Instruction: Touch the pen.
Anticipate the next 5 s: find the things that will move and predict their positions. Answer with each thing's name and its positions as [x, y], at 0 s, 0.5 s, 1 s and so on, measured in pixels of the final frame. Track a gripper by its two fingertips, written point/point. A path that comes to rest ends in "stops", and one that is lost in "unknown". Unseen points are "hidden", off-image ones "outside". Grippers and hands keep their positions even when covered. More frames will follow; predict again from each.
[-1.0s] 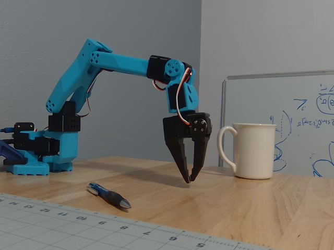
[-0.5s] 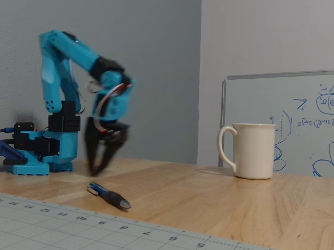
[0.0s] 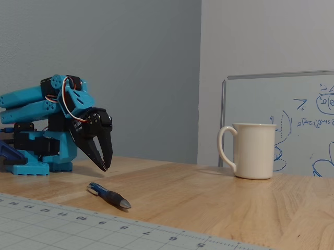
gripper: [108, 170]/[108, 170] [108, 170]/[108, 170] [108, 170]/[108, 170] [119, 145]/[119, 145] [132, 124]/[132, 124] [132, 148]/[132, 148] [120, 189]/[120, 189] [124, 193]/[124, 193] [121, 186]/[121, 186] [119, 187]/[119, 187] [117, 196]/[117, 196]

